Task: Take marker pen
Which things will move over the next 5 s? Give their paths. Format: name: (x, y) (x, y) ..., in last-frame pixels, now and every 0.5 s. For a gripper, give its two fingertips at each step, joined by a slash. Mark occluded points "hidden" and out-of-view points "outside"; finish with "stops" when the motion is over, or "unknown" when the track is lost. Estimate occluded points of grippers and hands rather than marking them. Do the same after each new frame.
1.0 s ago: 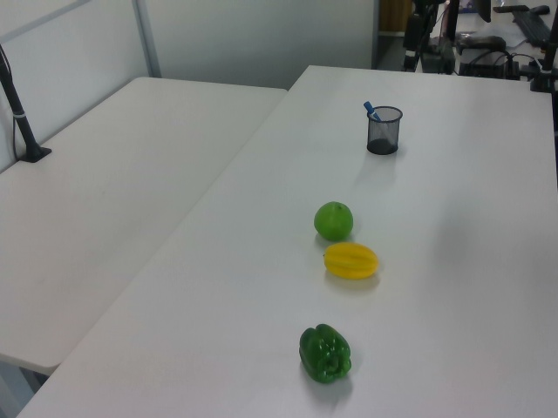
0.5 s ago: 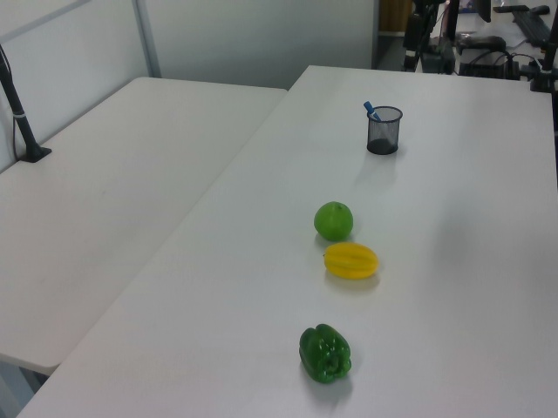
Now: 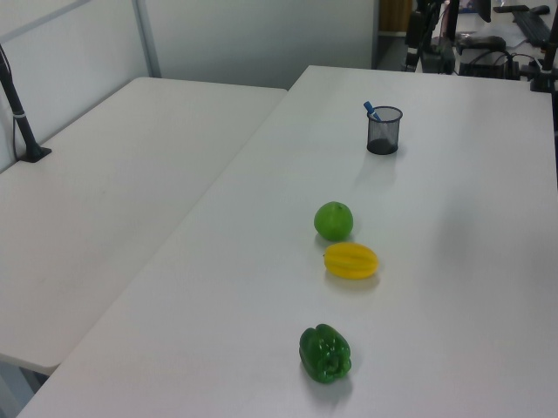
blue and white marker pen: (381, 125) (381, 125) (381, 125) (381, 125) (381, 125) (381, 125) (381, 125) (379, 122) (377, 109) (383, 85) (404, 81)
gripper: (422, 50)/(410, 65) (427, 49)/(428, 64) (414, 46)/(410, 63) (395, 67)/(387, 80) (382, 85)/(373, 97) (375, 96)/(367, 107) (367, 105)/(362, 112) (364, 107)/(362, 110) (362, 92)/(360, 94) (367, 64)/(364, 67) (378, 57)/(377, 59)

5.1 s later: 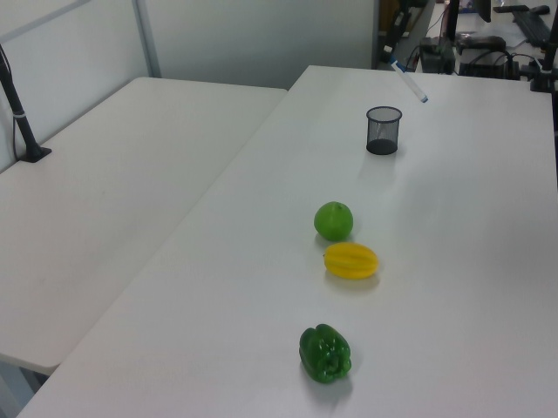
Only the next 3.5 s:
blue and white marker pen: (407, 80) (416, 127) (411, 191) (405, 215) (402, 225) stops
gripper: (382, 59)/(381, 61) (387, 110)/(385, 112) (382, 176)/(381, 179) (376, 206)/(373, 209) (379, 200)/(371, 215) (378, 191)/(368, 212) (396, 110)/(383, 129) (449, 44)/(433, 59)

